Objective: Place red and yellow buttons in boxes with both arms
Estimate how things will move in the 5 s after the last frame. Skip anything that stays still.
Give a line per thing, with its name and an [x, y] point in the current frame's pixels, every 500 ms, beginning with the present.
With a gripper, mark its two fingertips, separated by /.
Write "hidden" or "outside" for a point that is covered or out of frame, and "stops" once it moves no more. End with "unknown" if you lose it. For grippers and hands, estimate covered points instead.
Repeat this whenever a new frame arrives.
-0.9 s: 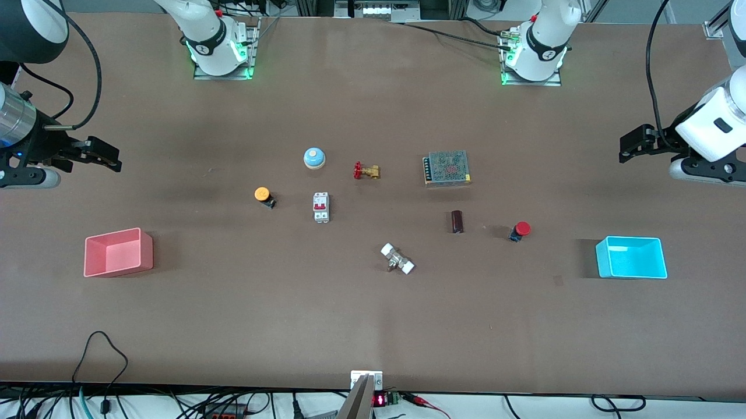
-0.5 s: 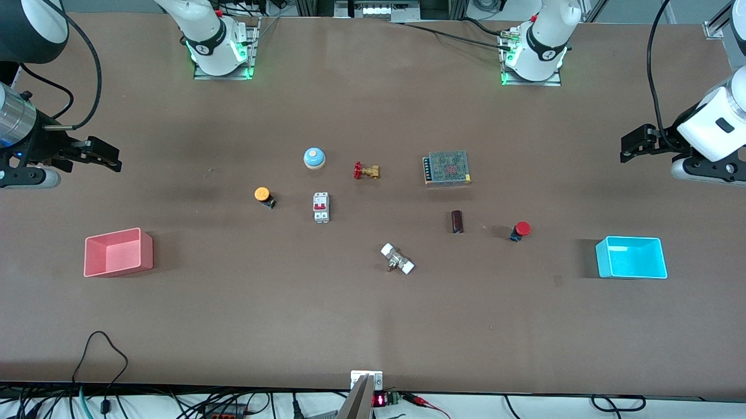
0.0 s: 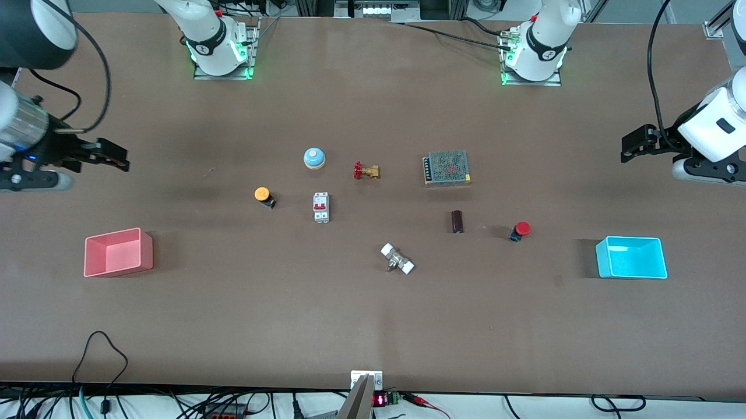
yellow push button: [265, 197] [265, 197] [265, 197] [265, 197] [265, 197] [265, 197] [265, 197] [265, 197] [265, 197] [265, 197] [205, 203]
red push button: [520, 230] [520, 230] [520, 230] hidden hidden hidden hidden [625, 248] [646, 248] [635, 247] [631, 252]
robot's left gripper: [623, 159]/[671, 164] [589, 172]/[632, 180] [540, 213]/[576, 226] [517, 229]/[548, 242] [506, 230]/[535, 243] [509, 231]/[527, 240] [517, 238]/[528, 243] [591, 252]/[605, 255] [641, 252]/[655, 253] [628, 249]/[640, 250] [624, 256]/[636, 256]
robot's right gripper: [84, 169]/[127, 168] [152, 189]/[190, 191] [210, 204]/[243, 210] [236, 199]/[266, 204] [241, 194]/[271, 198] [247, 194]/[275, 201] [252, 192]/[279, 199] [254, 192]/[278, 199] [258, 194]/[276, 199] [262, 195]/[272, 198] [200, 200]/[213, 200]

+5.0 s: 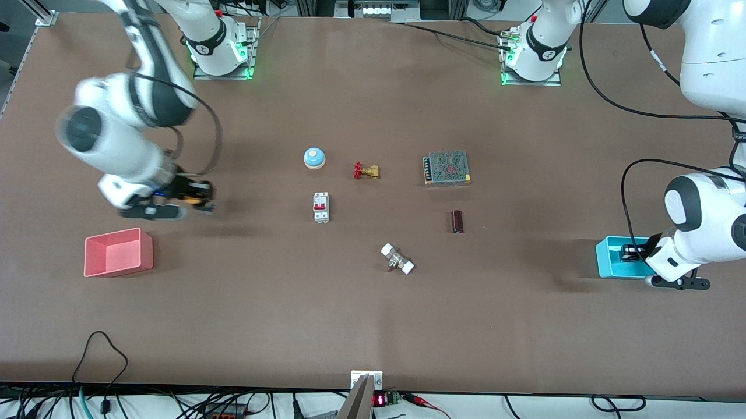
yellow push button: [200, 204] [123, 223] [95, 246] [109, 251] [113, 254] stops
robot's left gripper: [623, 256]/[636, 256] [619, 255]/[632, 256] [615, 256]/[646, 258] [631, 255]/[665, 256] [646, 234]/[687, 236] [635, 190]/[683, 192] [633, 187]/[679, 189] [617, 174]/[665, 176] [630, 158]/[678, 163] [631, 151]/[680, 157] [633, 151]/[682, 157]
robot's right gripper: [193, 200]/[206, 200] [103, 217]/[117, 213] [92, 248]/[105, 243] [105, 251]/[118, 247] [110, 254]/[122, 250] [109, 255]/[126, 249] [106, 256]/[127, 249] [85, 257]/[118, 246] [79, 216]/[120, 206] [95, 168]/[140, 166] [107, 164]/[151, 164]

